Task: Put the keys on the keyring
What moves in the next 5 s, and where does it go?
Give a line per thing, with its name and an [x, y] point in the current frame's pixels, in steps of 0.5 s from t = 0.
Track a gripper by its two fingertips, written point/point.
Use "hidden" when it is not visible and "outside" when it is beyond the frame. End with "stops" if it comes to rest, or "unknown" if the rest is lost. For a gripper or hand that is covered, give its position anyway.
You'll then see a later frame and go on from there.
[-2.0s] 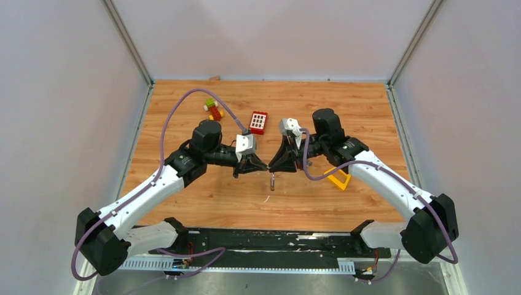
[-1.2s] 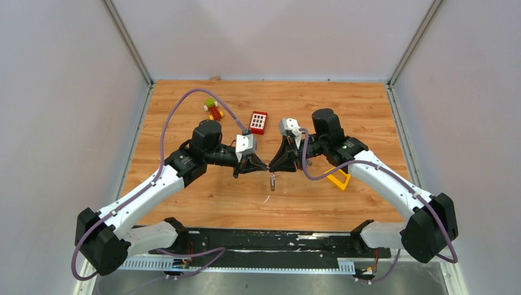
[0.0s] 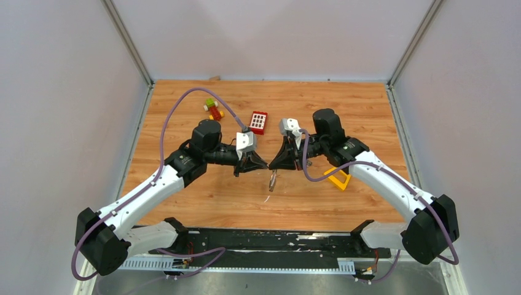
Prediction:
robot's left gripper: [268, 166]/[268, 166] [267, 162]/[267, 171] [265, 156]/[266, 167] [269, 163]/[268, 168] [271, 163]/[269, 170] [272, 167]/[272, 168] [271, 167]/[271, 167] [269, 162]/[269, 162] stops
robot's right gripper: [269, 167]/[268, 167] [269, 166]/[269, 166] [270, 166]/[270, 166] [270, 169]/[270, 168] [270, 169]/[270, 169] [270, 169]/[270, 168] [271, 168]/[271, 168] [271, 166]/[270, 158] stops

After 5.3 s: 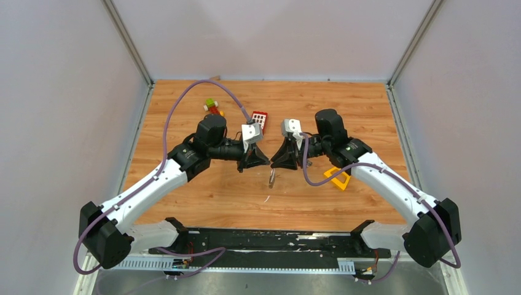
large metal keyring: [272, 176] [273, 175] [272, 176] [273, 175] [274, 173] [285, 179] [294, 193] [302, 189] [315, 169] [318, 165] [318, 165]
robot's left gripper: [270, 162]/[270, 162] [270, 162]/[270, 162] [270, 163]/[270, 163] [270, 163]/[270, 163] [268, 157]/[269, 168] [263, 146]/[265, 166] [270, 148]/[271, 166] [278, 144]/[283, 159] [286, 150]/[296, 158] [297, 149]/[308, 156] [303, 151]/[312, 158]
robot's right gripper: [271, 166]/[270, 161] [271, 165]/[270, 162] [270, 165]/[270, 162] [270, 164]/[270, 164] [272, 162]/[272, 162] [285, 166]/[285, 166] [293, 184]/[293, 183] [300, 181]/[299, 181] [317, 157]/[317, 156] [321, 152]/[321, 152] [321, 153]/[321, 152]

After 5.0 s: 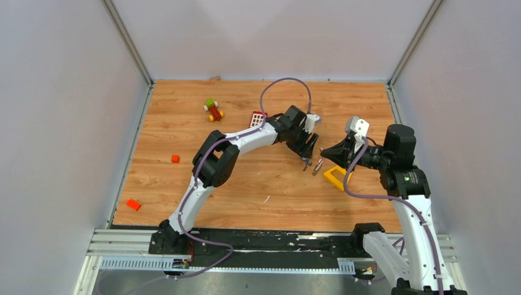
key with blue tag: [305, 161] [305, 161] [305, 161] [305, 162] [300, 167] [281, 176] [264, 188] [260, 192] stops
robot's left gripper: [302, 151]/[312, 158] [308, 154]/[313, 163] [310, 158]/[312, 165] [309, 160]/[310, 164] [305, 164]/[305, 164] [288, 171]/[288, 171] [265, 189]/[265, 189] [263, 185]/[264, 189] [260, 180]/[263, 189] [263, 182]/[265, 189] [263, 184]/[264, 189]

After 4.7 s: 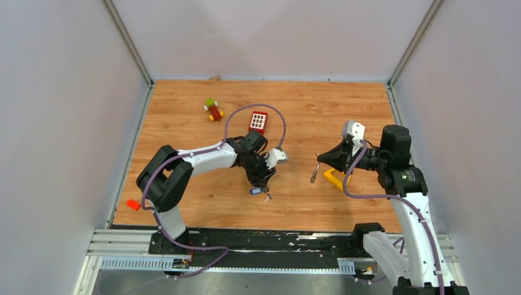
large metal keyring: [315, 170] [315, 170] [315, 170] [315, 170] [315, 170] [315, 170] [315, 170] [315, 170] [315, 170] [311, 172] [297, 172]
key with blue tag: [260, 192] [260, 192] [260, 192] [259, 193] [259, 193] [259, 194] [259, 194] [259, 194] [259, 194] [262, 181] [264, 163]
robot's left gripper: [263, 182]/[265, 188] [262, 185]/[264, 189] [263, 187]/[264, 189] [263, 189]/[263, 189] [262, 190]/[262, 191] [261, 189]/[262, 191] [261, 189]/[262, 191] [261, 190]/[262, 191] [262, 191]/[262, 191] [264, 183]/[264, 183] [263, 157]/[263, 157]
robot's right gripper: [318, 158]/[318, 157] [318, 158]/[318, 157] [317, 158]/[318, 157] [317, 158]/[318, 157] [317, 158]/[318, 157] [317, 158]/[317, 157] [317, 158]/[317, 157] [317, 158]/[317, 157] [317, 158]/[317, 157] [315, 160]/[315, 159] [293, 163]/[293, 162]

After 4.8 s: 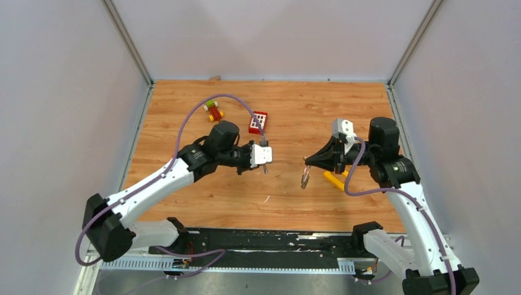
large metal keyring: [305, 175] [285, 168] [274, 164] [274, 164] [273, 164] stops
key with blue tag: [265, 164] [264, 161] [262, 159] [263, 157] [265, 156] [265, 155] [265, 154] stops
robot's left gripper: [265, 164]/[265, 164] [263, 154]/[263, 154] [264, 154]/[264, 154] [265, 152]/[265, 152] stops
robot's right gripper: [305, 162]/[305, 161] [280, 158]/[280, 158] [273, 148]/[273, 148] [272, 148]/[272, 148] [271, 148]/[271, 148] [271, 149]/[271, 148] [270, 150]/[270, 149] stops

